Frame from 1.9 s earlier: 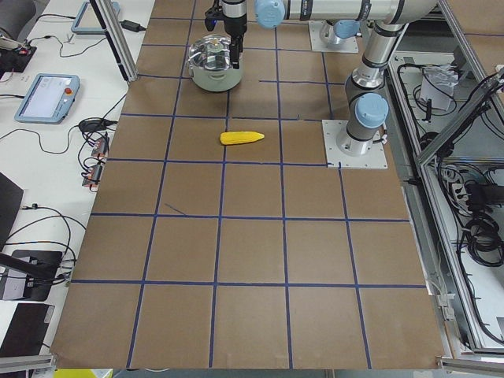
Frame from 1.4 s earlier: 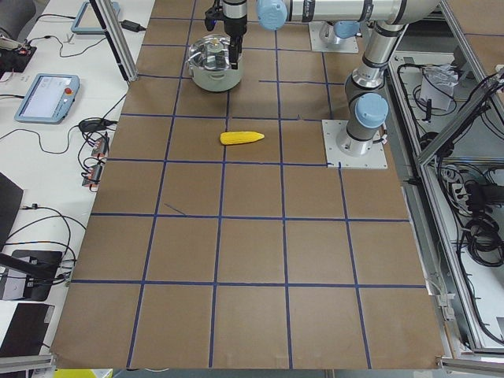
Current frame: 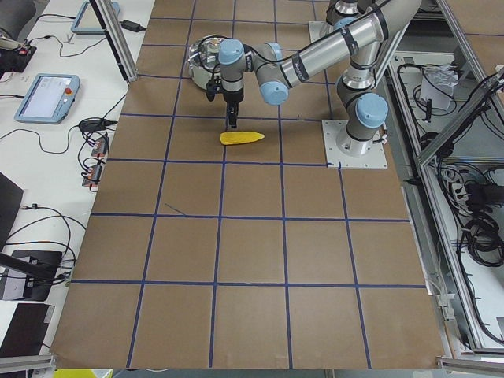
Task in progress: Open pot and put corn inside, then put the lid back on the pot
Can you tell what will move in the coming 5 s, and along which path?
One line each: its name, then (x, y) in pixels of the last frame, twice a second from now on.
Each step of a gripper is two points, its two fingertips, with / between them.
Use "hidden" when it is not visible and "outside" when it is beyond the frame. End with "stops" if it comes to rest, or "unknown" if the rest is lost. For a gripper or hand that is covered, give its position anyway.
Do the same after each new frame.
yellow corn cob: (241, 138) (241, 138) (241, 138) (241, 138) (241, 138) (241, 138) (241, 133) (241, 109) (242, 85) (246, 68) (252, 54)
glass pot lid: (214, 52) (214, 52) (214, 52) (214, 52) (214, 52) (214, 52) (214, 52) (214, 52) (214, 52) (212, 45) (210, 36)
robot's left gripper: (234, 128)/(236, 111) (237, 135)/(238, 119) (236, 138)/(237, 122) (235, 140)/(237, 124) (238, 143)/(239, 127) (238, 144)/(238, 130) (236, 140)/(236, 135) (235, 126)/(234, 123) (236, 92)/(236, 89) (243, 59)/(243, 57) (249, 50)/(250, 48)
robot's right gripper: outside outside outside outside (226, 12)/(228, 1) (218, 38)/(220, 25) (214, 49)/(216, 36) (213, 50)/(215, 38) (216, 52)/(218, 41) (217, 52)/(218, 46) (214, 39)/(215, 33)

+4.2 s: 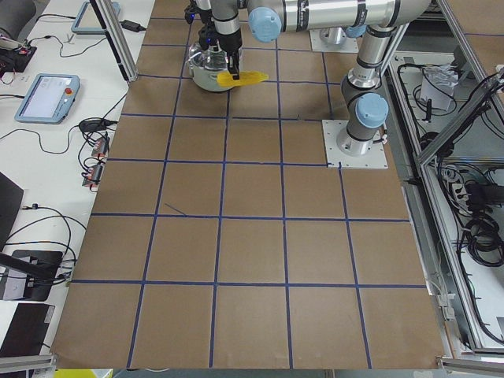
yellow corn cob: (242, 78) (248, 64) (253, 50) (252, 48) (248, 44) (240, 40) (227, 44) (215, 47) (213, 53) (214, 60) (214, 65)
glass pot lid: (214, 52) (212, 43) (209, 33) (207, 15) (206, 3) (207, 2) hidden hidden hidden hidden hidden
robot's left gripper: (237, 80)/(237, 77) (246, 54)/(247, 52) (249, 51)/(250, 49) (246, 52)/(247, 50) (244, 44)/(245, 41) (233, 41)/(234, 39) (218, 45)/(218, 43) (208, 48)/(208, 46) (208, 55)/(209, 48) (204, 54)/(207, 41) (214, 61)/(218, 47)
robot's right gripper: (217, 53)/(218, 44) (216, 50)/(217, 44) (212, 31)/(213, 25) (207, 6)/(208, 1) (208, 0)/outside (208, 1)/outside (208, 1)/outside (208, 1)/outside (207, 0)/outside stops

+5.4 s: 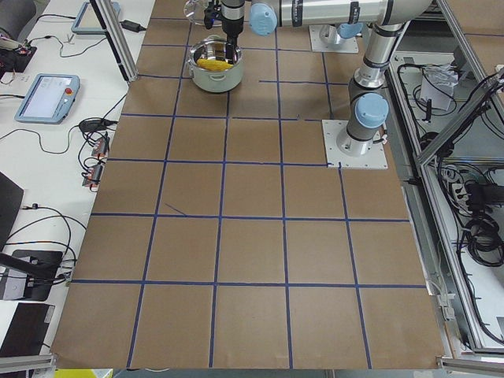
glass pot lid: (209, 11) (215, 31) (214, 38) (213, 44) (211, 49) stops
robot's left gripper: (230, 64)/(234, 48) (238, 57)/(241, 41) (239, 56)/(243, 40) (238, 64)/(241, 48) (238, 66)/(241, 49) (238, 69)/(241, 53) (238, 68)/(239, 52) (240, 67)/(239, 50) stops
robot's right gripper: (212, 9)/(214, 3) (219, 30)/(221, 23) (216, 37)/(218, 31) (215, 43)/(217, 37) (214, 48)/(216, 42) stops

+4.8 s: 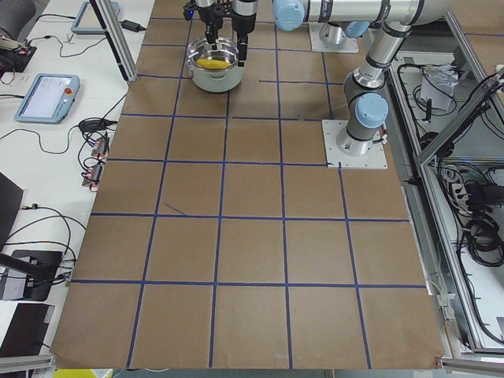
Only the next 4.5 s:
robot's right gripper: (215, 51)/(217, 45) (216, 51)/(218, 45) (216, 51)/(218, 45) (216, 52)/(218, 43) (211, 50)/(213, 40) (209, 53)/(212, 43) (209, 54)/(212, 45) (209, 53)/(211, 43) (208, 36)/(210, 26) outside

